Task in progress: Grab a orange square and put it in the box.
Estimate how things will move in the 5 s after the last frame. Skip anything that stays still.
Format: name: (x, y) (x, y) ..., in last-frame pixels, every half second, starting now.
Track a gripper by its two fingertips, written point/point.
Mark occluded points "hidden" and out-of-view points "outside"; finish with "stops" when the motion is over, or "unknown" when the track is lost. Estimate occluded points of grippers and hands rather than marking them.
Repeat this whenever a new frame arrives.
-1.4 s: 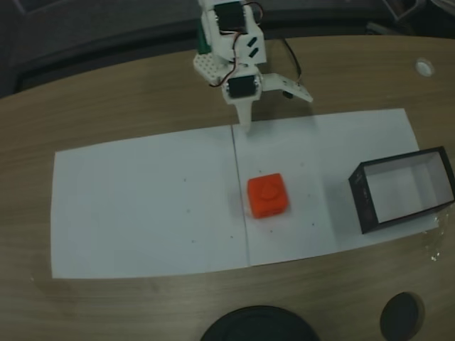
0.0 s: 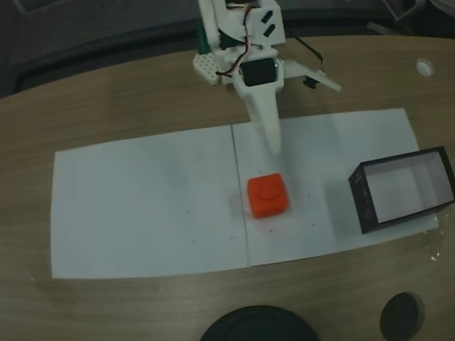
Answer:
orange cube: (267, 195) (267, 195) (280, 191) (295, 185) (416, 112) (420, 136) (425, 160) (426, 189) stops
gripper: (269, 144)/(262, 130) (279, 180)/(271, 151) (272, 199)/(266, 169) (304, 190)/(296, 173) (428, 112)/(409, 106) (441, 150)/(425, 144) (436, 157)/(413, 146) (410, 180)/(407, 178) outside outside outside

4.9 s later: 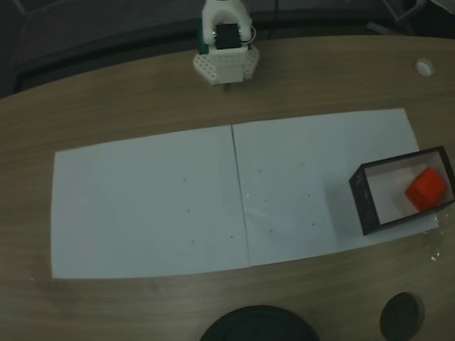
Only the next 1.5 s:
gripper: outside (225, 7)/(225, 7) (247, 144)/(247, 144) (249, 138)/(249, 138)

